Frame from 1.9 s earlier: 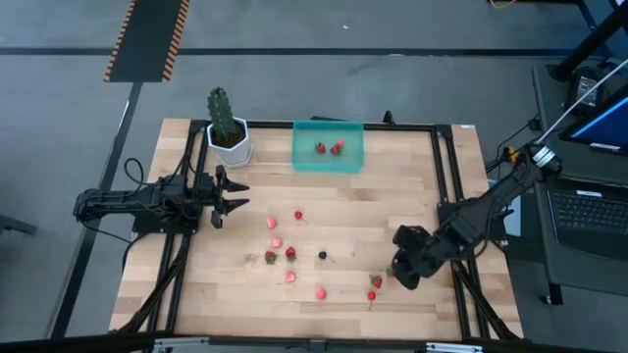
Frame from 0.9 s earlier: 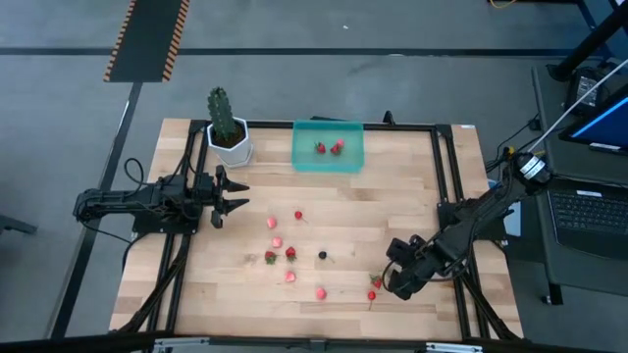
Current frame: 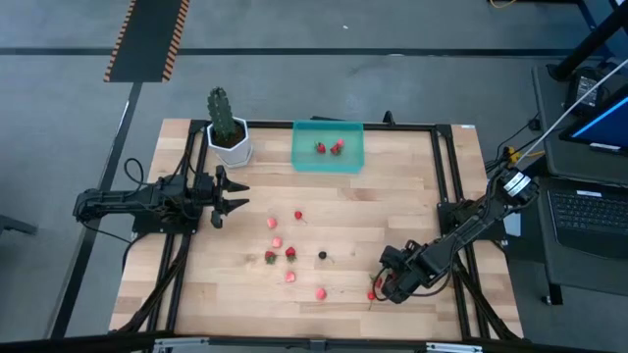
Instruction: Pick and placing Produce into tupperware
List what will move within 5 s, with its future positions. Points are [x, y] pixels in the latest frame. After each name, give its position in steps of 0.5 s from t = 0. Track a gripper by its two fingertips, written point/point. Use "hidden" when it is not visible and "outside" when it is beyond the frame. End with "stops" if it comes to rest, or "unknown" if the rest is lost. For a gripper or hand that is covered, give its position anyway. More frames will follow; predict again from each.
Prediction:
robot's right gripper: [388, 279]/[396, 266] [390, 275]/[395, 268] [390, 275]/[394, 269] [377, 266]/[381, 260] [339, 214]/[342, 208] [327, 169]/[330, 164] [329, 155]/[333, 150] [330, 146]/[333, 142] stops

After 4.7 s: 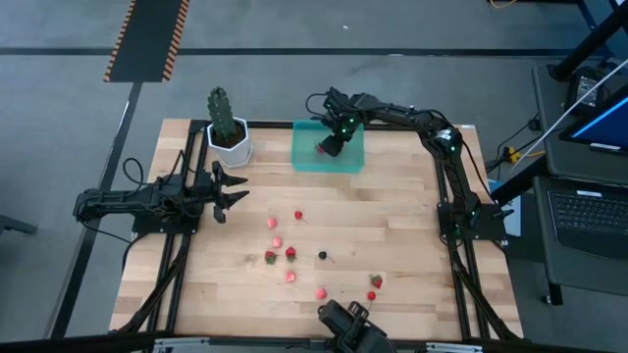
robot's right gripper: [331, 149]/[335, 145] [330, 147]/[336, 142] [336, 148]/[341, 139] [357, 193]/[360, 183] [367, 219]/[370, 208] [366, 244]/[367, 232] [370, 261]/[371, 249] [373, 266]/[375, 254] [371, 280]/[374, 269] [369, 282]/[372, 271] [369, 280]/[371, 274]

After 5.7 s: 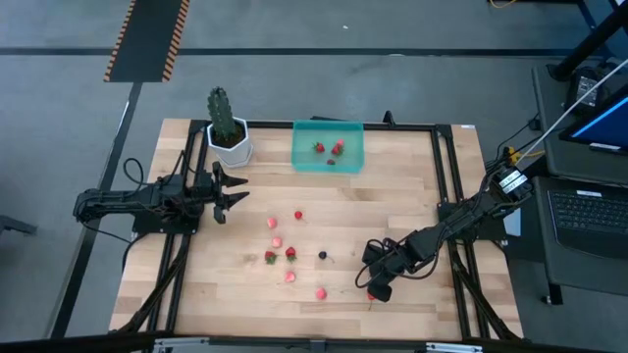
robot's right gripper: [371, 277]/[371, 275] [369, 276]/[369, 276] [341, 236]/[341, 236] [319, 168]/[319, 167] [322, 129]/[323, 128] [323, 126]/[323, 126] [323, 135]/[323, 135] [325, 138]/[325, 138] [323, 140]/[327, 135] [331, 148]/[335, 143] [342, 174]/[345, 167]

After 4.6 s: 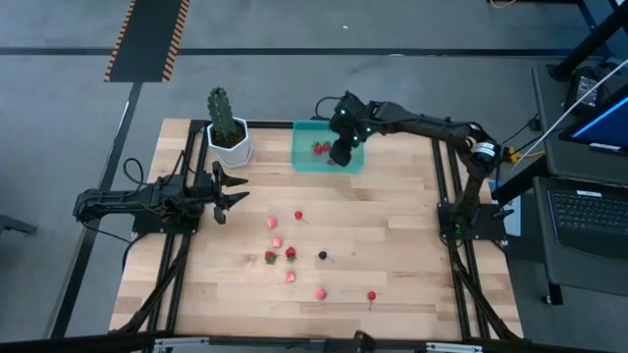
robot's left gripper: [249, 182]/[250, 193] [249, 182]/[250, 193] [249, 182]/[250, 193] [248, 181]/[249, 192] [249, 181]/[249, 192] [270, 192]/[269, 204] [295, 214]/[294, 225] [309, 222]/[308, 233] [309, 218]/[309, 229] stops
robot's right gripper: [332, 152]/[335, 147] [345, 180]/[348, 174] [350, 212]/[351, 205] [349, 236]/[349, 229] [349, 235]/[349, 229] [349, 235]/[349, 229] [349, 235]/[349, 228] [356, 224]/[358, 218] stops

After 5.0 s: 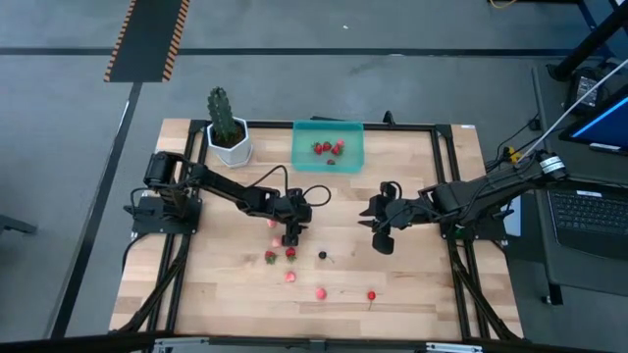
robot's left gripper: [309, 217]/[308, 227] [308, 215]/[307, 225] [303, 215]/[302, 225] [304, 210]/[304, 221] [304, 212]/[304, 222] [304, 215]/[304, 219] [305, 214]/[305, 215] [324, 176]/[324, 176] [324, 140]/[324, 140] [317, 146]/[317, 146] [316, 143]/[317, 144]

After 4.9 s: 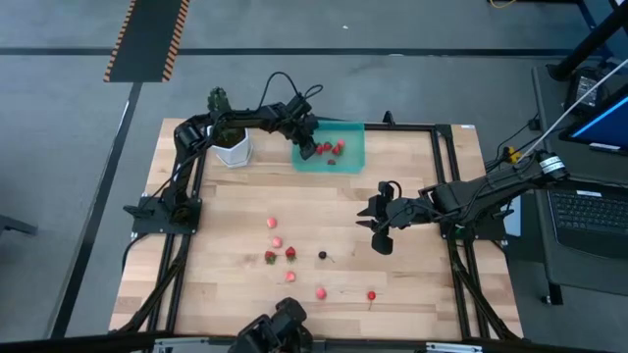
robot's left gripper: [316, 146]/[317, 147] [316, 138]/[319, 143] [294, 151]/[296, 156] [271, 169]/[271, 173] [268, 202]/[269, 207] [266, 229]/[266, 234] [264, 232]/[262, 242] [247, 234]/[245, 245] [246, 224]/[244, 235] [246, 214]/[245, 225] [248, 214]/[247, 225]
robot's right gripper: [357, 223]/[358, 216] [357, 223]/[358, 216] [357, 223]/[358, 216] [356, 223]/[357, 216] [354, 223]/[356, 216] [353, 223]/[354, 216] [343, 237]/[345, 224] [336, 258]/[337, 244] [330, 265]/[331, 252] [329, 264]/[330, 251] [330, 258]/[331, 254]

